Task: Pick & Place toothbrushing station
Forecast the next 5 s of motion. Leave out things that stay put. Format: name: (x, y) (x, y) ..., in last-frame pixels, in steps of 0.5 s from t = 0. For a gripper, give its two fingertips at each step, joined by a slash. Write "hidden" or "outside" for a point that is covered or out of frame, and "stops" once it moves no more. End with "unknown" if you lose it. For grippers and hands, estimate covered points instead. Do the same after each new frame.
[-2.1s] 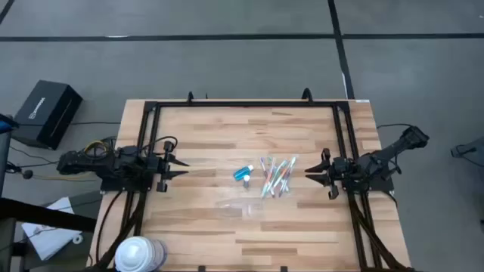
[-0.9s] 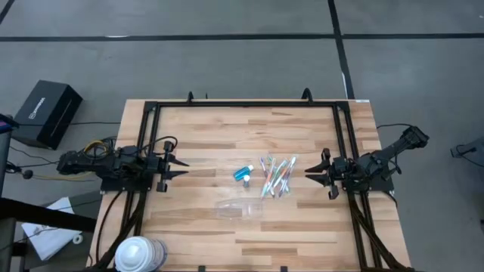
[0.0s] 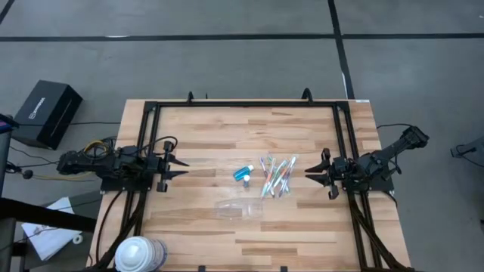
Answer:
robot's left gripper: (189, 167)/(189, 172) (190, 164)/(189, 169) (181, 152)/(182, 157) (158, 140)/(155, 144) (148, 131)/(144, 134) (191, 132)/(190, 134) (221, 148)/(222, 152) (196, 146)/(198, 149) (178, 149)/(180, 152) (177, 153)/(179, 156) (177, 153)/(180, 156)
robot's right gripper: (305, 175)/(305, 171) (305, 175)/(305, 171) (323, 157)/(321, 153) (334, 143)/(332, 139) (342, 132)/(340, 130) (341, 119)/(339, 116) (314, 114)/(316, 110) (276, 148)/(277, 144) (245, 160)/(245, 156) (241, 171)/(242, 167) (239, 177)/(240, 173)

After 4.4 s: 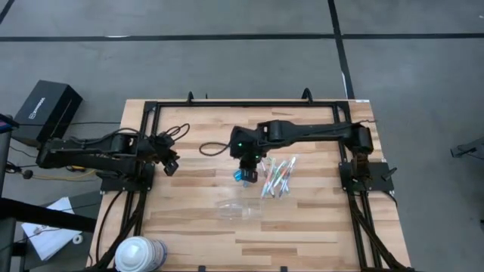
small white-capped blue bottle: (247, 181) hidden hidden hidden hidden hidden hidden hidden hidden (238, 187) (240, 201)
robot's right gripper: (241, 168)/(242, 165) (240, 179)/(240, 175) (241, 176)/(243, 168) (245, 179)/(246, 172) (244, 179)/(246, 172) (248, 182)/(250, 175) (247, 180)/(249, 174) (246, 175)/(247, 172) (234, 164)/(235, 160) (238, 186)/(239, 181) (238, 198)/(239, 194)

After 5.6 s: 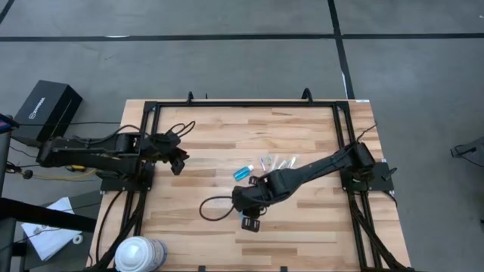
small white-capped blue bottle: (244, 212) (237, 200) (242, 196) (243, 193) (243, 189) (242, 187) (241, 185) (240, 184) (239, 184) (238, 184) hidden
clear plastic holder: (239, 209) (239, 206) (240, 202) (241, 197) (241, 193) (241, 192) stops
orange wrapped toothbrush: (268, 178) (268, 178) (270, 175) (271, 171) (273, 167) (274, 165) stops
robot's left gripper: (187, 153)/(189, 156) (193, 153)/(195, 155) (195, 153)/(197, 156) (197, 152)/(199, 155) (197, 152)/(199, 155) (198, 152)/(200, 155) (198, 151)/(200, 154) (199, 151)/(201, 154) (199, 154)/(201, 156) (199, 155)/(200, 158) (197, 160)/(198, 163)
robot's right gripper: (244, 211)/(245, 206) (241, 199)/(242, 195) (245, 195)/(246, 191) (248, 190)/(249, 186) (247, 185)/(248, 181) (248, 183)/(249, 179) (246, 181)/(247, 177) (244, 179)/(245, 176) (243, 181)/(244, 177) (235, 184)/(235, 184) (235, 184)/(235, 184)

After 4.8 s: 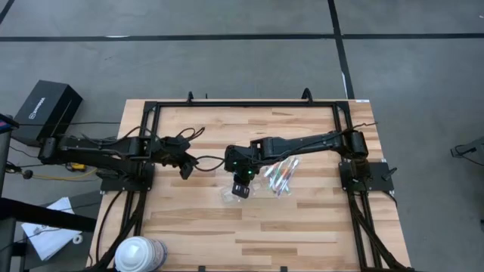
small white-capped blue bottle: hidden hidden hidden hidden (263, 173) (270, 164) stops
clear plastic holder: (241, 189) (242, 188) (248, 184) (255, 179) (261, 175) (268, 168) stops
purple wrapped toothbrush: (271, 172) (272, 171) (276, 168) (280, 166) (284, 164) (291, 157) stops
orange wrapped toothbrush: (275, 162) (276, 162) (282, 160) (288, 157) (293, 154) (306, 150) stops
green wrapped toothbrush: (277, 171) (278, 171) (282, 169) (287, 167) (291, 165) (299, 162) stops
teal wrapped toothbrush: (283, 175) (283, 175) (286, 173) (290, 172) (293, 170) (299, 166) stops
blue and red wrapped toothbrush: (287, 178) (287, 178) (290, 176) (293, 175) (296, 174) (304, 170) stops
robot's left gripper: (197, 160)/(198, 162) (197, 160)/(199, 162) (198, 159)/(200, 162) (198, 159)/(200, 162) (194, 161)/(196, 163) (194, 158)/(196, 161) (205, 158)/(206, 161) (231, 159)/(232, 163) (237, 153)/(240, 159) (242, 160)/(244, 165) (239, 169)/(240, 174)
robot's right gripper: (235, 184)/(235, 184) (236, 186)/(236, 186) (238, 186)/(238, 186) (245, 178)/(245, 178) (255, 169)/(255, 169) (266, 154)/(266, 154) (257, 136)/(257, 136) (258, 142)/(258, 142) (265, 136)/(265, 136) (273, 130)/(273, 130) (273, 129)/(273, 129)

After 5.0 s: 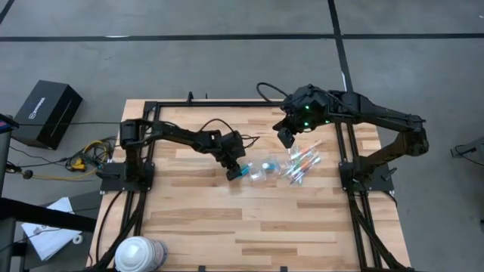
blue mouthwash bottle: (243, 170) (243, 169) (244, 156) (244, 136) (240, 127) (241, 132) (241, 132) (241, 130) (241, 128) stops
robot's left gripper: (239, 169)/(240, 174) (238, 170)/(240, 174) (239, 169)/(239, 171) (240, 138)/(241, 140) (235, 126)/(235, 129) (239, 135)/(239, 137) (239, 134)/(239, 136) (238, 129)/(238, 131) (238, 127)/(239, 129) stops
robot's right gripper: (273, 129)/(273, 129) (273, 130)/(273, 130) (273, 128)/(273, 128) (271, 126)/(271, 126) (258, 113)/(258, 112) (246, 126)/(247, 122) stops

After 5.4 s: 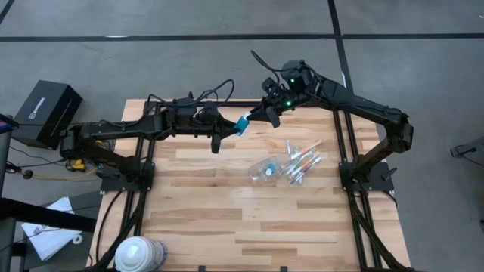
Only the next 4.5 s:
blue mouthwash bottle: (242, 124) (240, 125) (240, 125) (238, 147) (245, 149) (247, 148) stops
robot's left gripper: (239, 125)/(240, 127) (239, 127)/(240, 130) (238, 125)/(239, 130) (236, 116)/(238, 123) (233, 128)/(235, 133) (239, 144)/(239, 153) (248, 140)/(247, 150) (250, 147)/(247, 156) (250, 145)/(247, 153) (251, 149)/(250, 153)
robot's right gripper: (246, 122)/(246, 119) (241, 122)/(241, 120) (241, 120)/(241, 118) (247, 107)/(247, 107) (252, 107)/(252, 106) (252, 111)/(253, 105) (253, 113)/(253, 107) (254, 116)/(253, 110) stops

